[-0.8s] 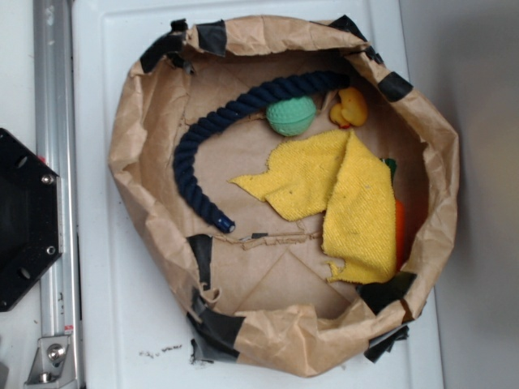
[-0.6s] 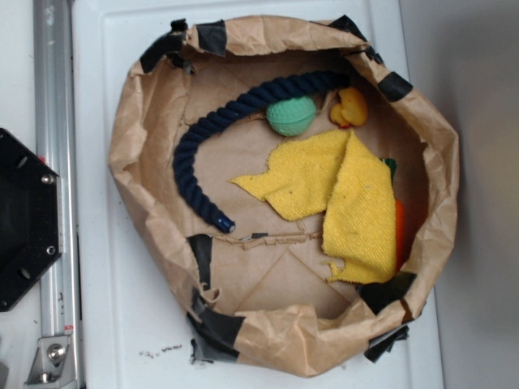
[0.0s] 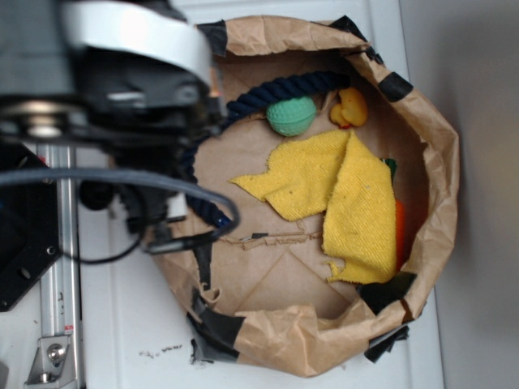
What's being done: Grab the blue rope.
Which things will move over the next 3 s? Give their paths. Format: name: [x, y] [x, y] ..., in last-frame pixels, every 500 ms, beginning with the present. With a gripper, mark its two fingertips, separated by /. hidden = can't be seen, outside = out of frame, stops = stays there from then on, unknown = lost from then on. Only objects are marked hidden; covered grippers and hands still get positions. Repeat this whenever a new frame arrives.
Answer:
blue rope: [229, 120] [229, 120] [229, 120] [234, 118] [236, 118] [239, 118] [261, 130]
black robot gripper: [150, 182]/[146, 101] [217, 161]/[208, 91] [242, 134]/[224, 81] [243, 122]/[223, 92] [249, 117]/[236, 96] [257, 117]/[247, 99] [280, 124]/[270, 105]

